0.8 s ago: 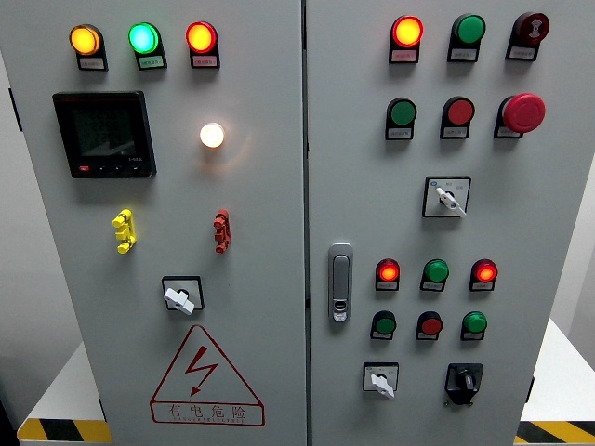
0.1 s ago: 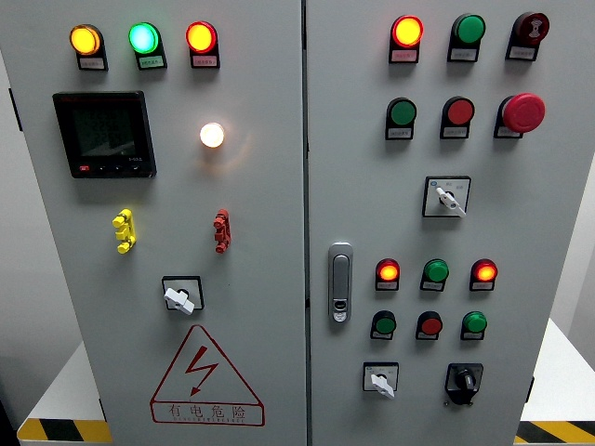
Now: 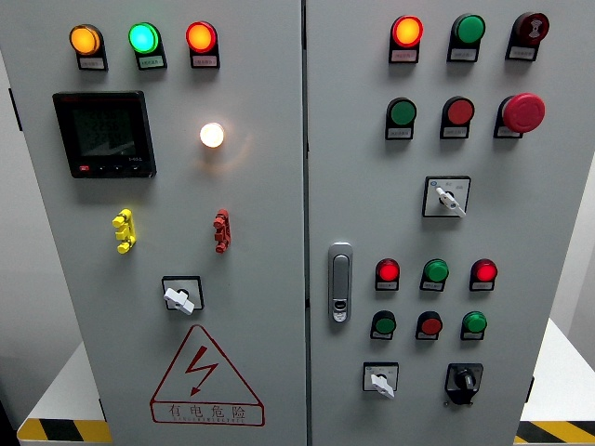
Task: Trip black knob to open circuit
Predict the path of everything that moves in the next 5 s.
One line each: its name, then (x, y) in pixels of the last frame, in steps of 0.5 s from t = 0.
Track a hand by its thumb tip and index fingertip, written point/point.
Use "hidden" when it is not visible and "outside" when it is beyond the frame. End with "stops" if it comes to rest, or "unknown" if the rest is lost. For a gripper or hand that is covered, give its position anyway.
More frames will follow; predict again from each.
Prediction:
robot hand: outside outside outside outside outside outside outside (495, 444)/(499, 411) (486, 444)/(493, 404) (472, 444)/(481, 400) (460, 443)/(471, 398)

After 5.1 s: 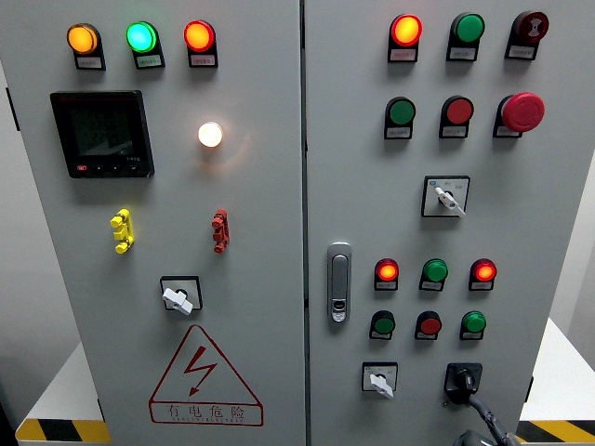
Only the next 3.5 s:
robot hand: (457, 443)/(470, 398) (450, 442)/(464, 397) (445, 441)/(460, 397) (452, 442)/(465, 397) (460, 444)/(468, 401) (469, 444)/(472, 415) (474, 444)/(476, 429) outside

